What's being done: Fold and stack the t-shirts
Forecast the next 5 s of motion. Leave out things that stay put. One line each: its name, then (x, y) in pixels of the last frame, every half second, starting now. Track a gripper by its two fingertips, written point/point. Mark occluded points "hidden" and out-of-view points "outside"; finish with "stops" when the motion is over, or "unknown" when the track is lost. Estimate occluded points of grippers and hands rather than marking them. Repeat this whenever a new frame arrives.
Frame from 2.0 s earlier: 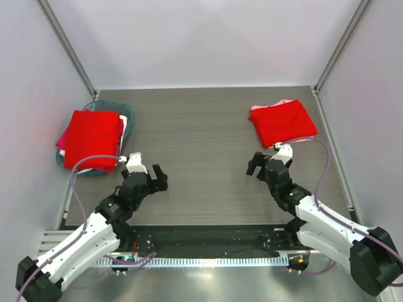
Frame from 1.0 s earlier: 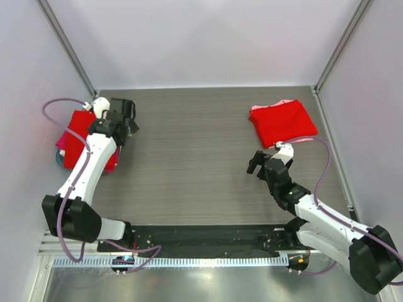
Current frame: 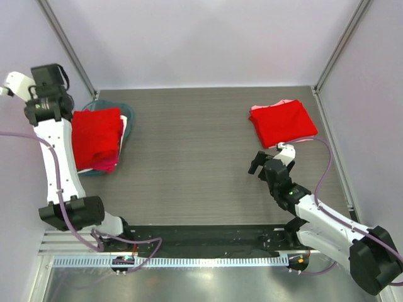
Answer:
loose red t-shirt: (93, 138) (99, 139) (100, 139) (88, 120) (87, 108) (90, 109) stops
robot's left gripper: (58, 109)/(59, 107) (69, 127)/(75, 111) (88, 139)/(96, 121) (82, 120)/(82, 120) (63, 84)/(63, 84) (68, 110)/(73, 90) (87, 160)/(92, 140) (96, 160)/(97, 156) (83, 152)/(83, 149) (90, 157)/(90, 157) (78, 136)/(78, 136)

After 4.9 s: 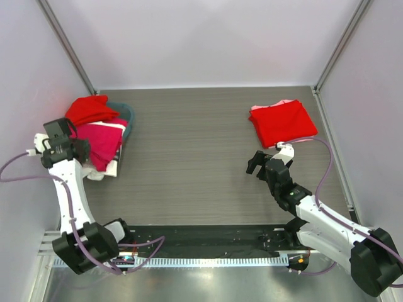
crimson t-shirt: (96, 144) (98, 133) (152, 128) (207, 160) (205, 193) (205, 196) (204, 196) (203, 196) (202, 198) (202, 201) (202, 195)
robot's left gripper: (87, 149)/(87, 149) (55, 96)/(55, 96) (148, 106)/(148, 106) (181, 133)/(195, 118) (170, 171)/(190, 166) (158, 190)/(176, 185) (163, 209)/(177, 203) (168, 208)/(176, 204) (172, 212)/(178, 209) (175, 214)/(185, 208) (183, 208)/(183, 208)
robot's right gripper: (249, 161)/(270, 166) (249, 161)/(270, 166) (250, 161)/(270, 166) (250, 161)/(270, 166) (245, 165)/(258, 166) (229, 176)/(239, 173) (194, 209)/(203, 203) (184, 216)/(194, 209) (190, 211)/(191, 211) (195, 201)/(196, 201) (213, 183)/(213, 183)

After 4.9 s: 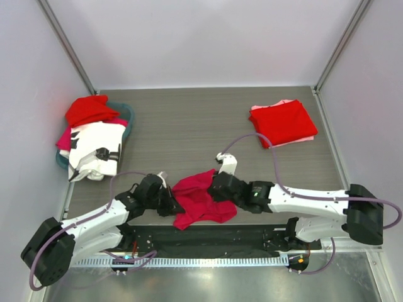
crimson t-shirt: (203, 200) (198, 158) (194, 133) (179, 173) (165, 197) (161, 196) (164, 193) (187, 176) (196, 173) (206, 176) (208, 179)
robot's left gripper: (184, 211)/(184, 211) (159, 156)/(159, 156) (140, 128)/(140, 128) (140, 146)/(140, 146) (134, 145)/(134, 145) (129, 147)/(129, 147) (128, 147)/(128, 147) (131, 152)/(131, 152) (123, 149)/(123, 149) (140, 156)/(144, 154) (144, 167)/(153, 162)
robot's right gripper: (210, 189)/(210, 189) (239, 135)/(240, 135) (245, 120)/(246, 120) (238, 169)/(251, 170) (218, 203)/(227, 201) (211, 228)/(220, 225) (211, 233)/(212, 233) (240, 161)/(240, 161) (266, 146)/(267, 146) (282, 145)/(283, 145) (273, 145)/(273, 145)

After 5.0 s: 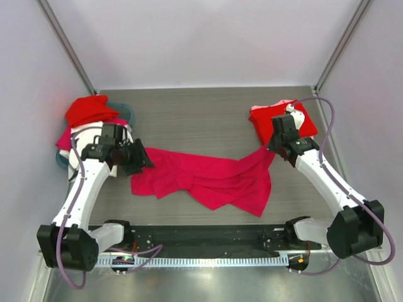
crimson t-shirt: (208, 179) (208, 179) (208, 179) (208, 179) (208, 179) (208, 179) (209, 177) (191, 124) (187, 131) (194, 160) (185, 92)
robot's left gripper: (144, 171)/(154, 165) (153, 188)/(161, 182) (156, 192)/(163, 187) (158, 192)/(164, 188) (156, 197)/(164, 192) (164, 193)/(164, 193) (157, 154)/(157, 154) (119, 76)/(119, 76) (65, 77)/(65, 77) (130, 86)/(130, 86) (114, 16)/(114, 16)
robot's right gripper: (273, 145)/(273, 145) (267, 146)/(268, 147) (267, 146)/(267, 146) (266, 147)/(266, 147) (265, 148)/(265, 148) (266, 147)/(266, 147) (265, 139)/(266, 139) (277, 83)/(277, 84) (338, 111)/(338, 111) (277, 104)/(277, 105) (268, 52)/(268, 52)

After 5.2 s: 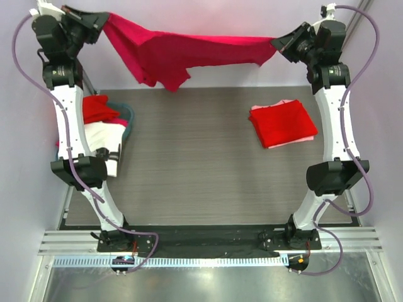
crimson t-shirt: (179, 52) (198, 110) (196, 126) (194, 131) (190, 128) (193, 126) (197, 126) (196, 127) (197, 137) (196, 141) (196, 136)
folded red t-shirt: (283, 123) (283, 123) (283, 123) (283, 123) (283, 123) (287, 122) (296, 120) stops
folded light pink t-shirt: (283, 124) (283, 124) (283, 124) (283, 124) (283, 124) (287, 123) (295, 121) stops
robot's left gripper: (109, 15)/(109, 15) (138, 119)/(138, 119) (144, 155)/(144, 155) (140, 170)/(140, 170) (142, 168)/(142, 168) (161, 160)/(161, 160) (154, 153)/(154, 153) (134, 155)/(134, 155) (142, 171)/(142, 171) (141, 180)/(141, 180) (137, 155)/(137, 155)
robot's right gripper: (270, 44)/(271, 44) (252, 141)/(252, 141) (255, 160)/(255, 160) (259, 171)/(260, 171) (255, 144)/(255, 144) (265, 135)/(266, 135) (263, 136)/(263, 136) (255, 155)/(256, 155) (267, 183)/(267, 183) (266, 184)/(267, 185) (262, 164)/(262, 164)

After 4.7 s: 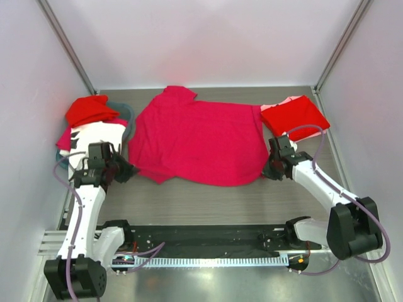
crimson t-shirt: (196, 140) (196, 133) (196, 130) (196, 129) (196, 128) (196, 127) (196, 127) (196, 127) (197, 127) stops
robot's left gripper: (138, 170)/(138, 170) (138, 147)/(138, 147) (146, 131)/(146, 131) (146, 127)/(146, 127) (147, 120)/(147, 120) (149, 121)/(149, 121) (143, 121)/(153, 115) (146, 148)/(155, 141) (147, 160)/(154, 152) (142, 167)/(147, 158) (140, 165)/(142, 156)
robot's right gripper: (264, 175)/(264, 176) (264, 158)/(264, 158) (265, 153)/(265, 153) (267, 147)/(267, 147) (266, 145)/(266, 145) (266, 144)/(266, 144) (263, 139)/(272, 145) (265, 156)/(273, 164) (266, 153)/(270, 160) (270, 158)/(271, 158) (271, 161)/(271, 161)

